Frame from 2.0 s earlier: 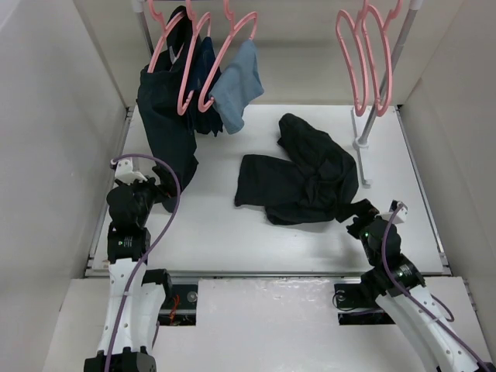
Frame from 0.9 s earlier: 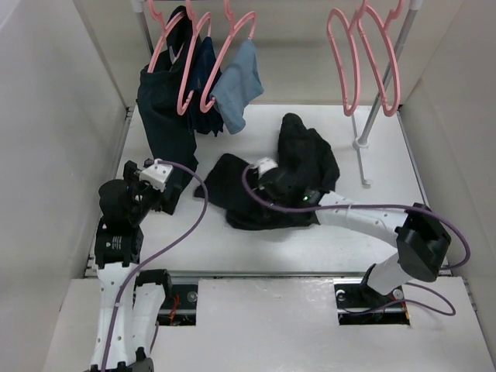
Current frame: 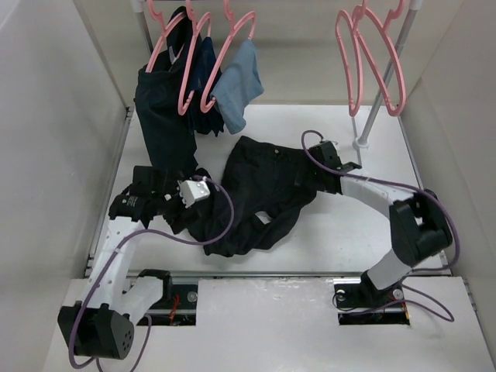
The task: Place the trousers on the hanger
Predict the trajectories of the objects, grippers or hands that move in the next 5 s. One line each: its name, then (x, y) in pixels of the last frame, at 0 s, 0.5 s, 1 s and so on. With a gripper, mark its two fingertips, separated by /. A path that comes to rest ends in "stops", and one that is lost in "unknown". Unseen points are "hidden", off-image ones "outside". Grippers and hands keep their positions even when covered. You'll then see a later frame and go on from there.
black trousers: (250, 194) (260, 196) (272, 199) (276, 200) (273, 200) (272, 186) (280, 182) (275, 198) (274, 195) (263, 172) (263, 180)
robot's left gripper: (182, 195)/(193, 221) (233, 211)/(235, 236) (254, 162)/(255, 165) (217, 174)/(221, 194) (209, 212)/(209, 235) (185, 178)/(186, 179) (194, 165)/(198, 184) (163, 202)/(170, 221) (162, 197)/(162, 197) (113, 172)/(114, 173) (114, 206)/(115, 207)
robot's right gripper: (299, 182)/(322, 188) (323, 203)/(323, 203) (332, 218)/(335, 221) (346, 208)/(364, 230) (340, 218)/(355, 237) (367, 185)/(367, 185) (391, 170)/(391, 170) (394, 169)/(394, 169) (395, 169)/(395, 169) (397, 164)/(397, 164) (376, 192)/(376, 192)

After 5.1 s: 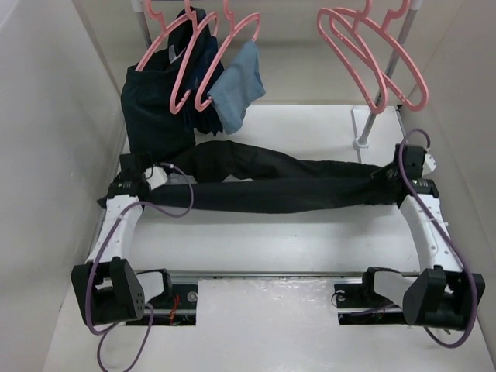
black trousers: (263, 181) (274, 193) (277, 205) (277, 206) (277, 206) (277, 206) (269, 203) (265, 222) (265, 222) (264, 223) (259, 226)
pink plastic hanger: (383, 50) (384, 50) (384, 50) (384, 49) (373, 44) (382, 52) (377, 47) (382, 53) (376, 52) (373, 52) (369, 50)
robot's left gripper: (111, 192)/(111, 193) (109, 246)/(114, 258) (103, 213)/(115, 227) (126, 182)/(141, 194) (167, 157)/(179, 177) (177, 163)/(178, 163) (145, 141)/(145, 141) (135, 229)/(140, 244) (141, 234)/(142, 235) (134, 239)/(134, 240) (129, 246)/(129, 247)
robot's right gripper: (377, 179)/(377, 179) (398, 199)/(405, 227) (389, 193)/(395, 203) (376, 185)/(392, 206) (382, 155)/(400, 172) (383, 170)/(383, 171) (402, 165)/(403, 165) (402, 194)/(403, 195) (407, 186)/(408, 187) (414, 202)/(414, 203) (436, 216)/(432, 237)

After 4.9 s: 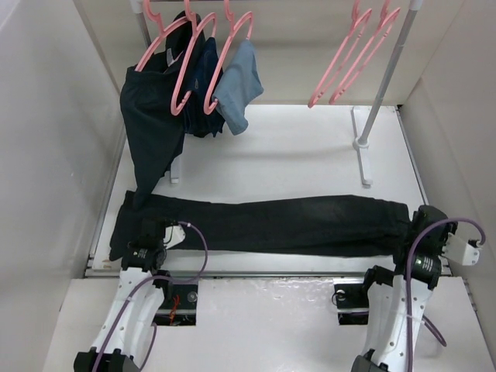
black trousers: (260, 226) (257, 226) (257, 227) (256, 227) (255, 228) (253, 229) (255, 228) (252, 221) (250, 202) stops
pink plastic hanger: (367, 50) (370, 50) (370, 51) (373, 52) stops
robot's left gripper: (131, 247)/(131, 248) (121, 241)/(124, 245) (123, 242)/(127, 246) (127, 241)/(127, 242) (124, 243)/(125, 244) (117, 248)/(127, 261) (108, 227)/(128, 244) (133, 227)/(147, 240) (137, 205)/(150, 216) (138, 217)/(152, 230) (137, 220)/(152, 233)
robot's right gripper: (428, 215)/(425, 231) (425, 194)/(434, 220) (370, 216)/(378, 237) (364, 224)/(372, 245) (364, 239)/(364, 239) (364, 233)/(368, 248) (380, 206)/(391, 227) (354, 220)/(366, 237) (351, 180)/(367, 194) (377, 199)/(389, 223) (371, 210)/(372, 211)

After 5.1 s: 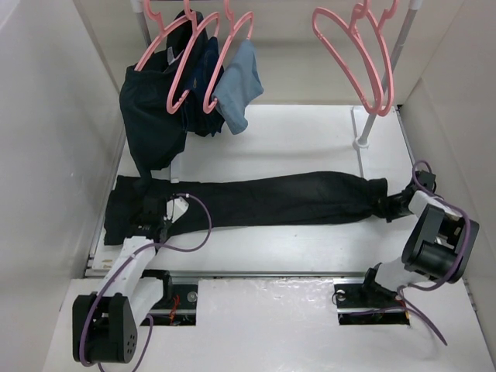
black trousers: (246, 202) (289, 206) (316, 203) (310, 204) (309, 202) (299, 198) (288, 194) (338, 177) (283, 203) (271, 210) (271, 212)
pink plastic hanger: (376, 52) (377, 52) (376, 52) (377, 53) (376, 52) (376, 53) (378, 51) (389, 48) (371, 48) (371, 50) (364, 49)
robot's left gripper: (137, 220)/(153, 234) (148, 200)/(166, 214) (178, 203)/(193, 218) (199, 207)/(202, 210) (200, 177)/(201, 177) (193, 184)/(203, 191) (198, 193)/(200, 195) (216, 206)/(217, 207) (221, 209)/(222, 211) (209, 207)/(213, 210) (192, 178)/(198, 181)
robot's right gripper: (372, 211)/(372, 211) (433, 168)/(435, 171) (414, 164)/(417, 167) (403, 168)/(407, 170) (406, 174)/(409, 176) (403, 176)/(406, 178) (339, 155)/(343, 156) (465, 108)/(469, 111) (288, 150)/(291, 150) (241, 190)/(244, 190) (233, 207)/(237, 205)

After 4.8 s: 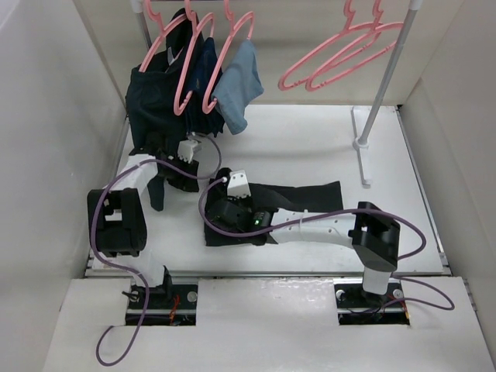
pink plastic hanger: (361, 48) (370, 51) (370, 50) (370, 50) (375, 50) (375, 53) (366, 53) (365, 51) stops
robot's left gripper: (193, 186)/(199, 190) (185, 172)/(194, 176) (206, 198)/(217, 209) (213, 225)/(213, 226) (211, 224)/(211, 226) (215, 197)/(221, 208) (205, 194)/(214, 203) (202, 189)/(212, 197) stops
robot's right gripper: (240, 202)/(243, 201) (212, 238)/(231, 218) (291, 205)/(316, 207) (326, 200)/(344, 209) (333, 192)/(347, 202) (330, 187)/(346, 191) (323, 81)/(351, 80) (376, 47)/(398, 52) (357, 48)/(377, 54) (349, 45)/(364, 55) (350, 54)/(352, 56)

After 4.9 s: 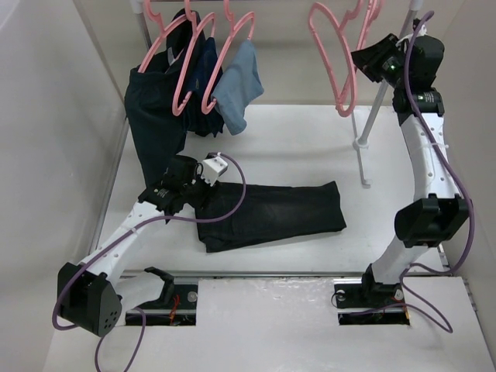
black trousers: (267, 214) (267, 214) (267, 214) (267, 214) (267, 214) (267, 214) (267, 214) (267, 214) (271, 210) (256, 212) (247, 212)
pink plastic hanger: (360, 45) (374, 66) (354, 171) (308, 192) (284, 200) (283, 199) (278, 196) (275, 196) (275, 197) (274, 198) (265, 196)
robot's left gripper: (201, 191)/(211, 199) (201, 191)/(211, 199) (204, 190)/(214, 198) (223, 173)/(235, 186) (243, 180)/(257, 194) (253, 189)/(254, 190) (246, 192)/(247, 192) (245, 191)/(246, 191) (244, 192)/(245, 192) (244, 194)/(245, 194) (248, 190)/(249, 190)
robot's right gripper: (349, 54)/(351, 56) (360, 85)/(363, 86) (343, 184)/(346, 185) (294, 213)/(297, 213) (271, 217)/(274, 217) (270, 217)/(273, 217) (284, 194)/(306, 197) (321, 203)/(342, 215) (334, 200)/(334, 200) (267, 200)/(268, 200) (261, 201)/(261, 201)

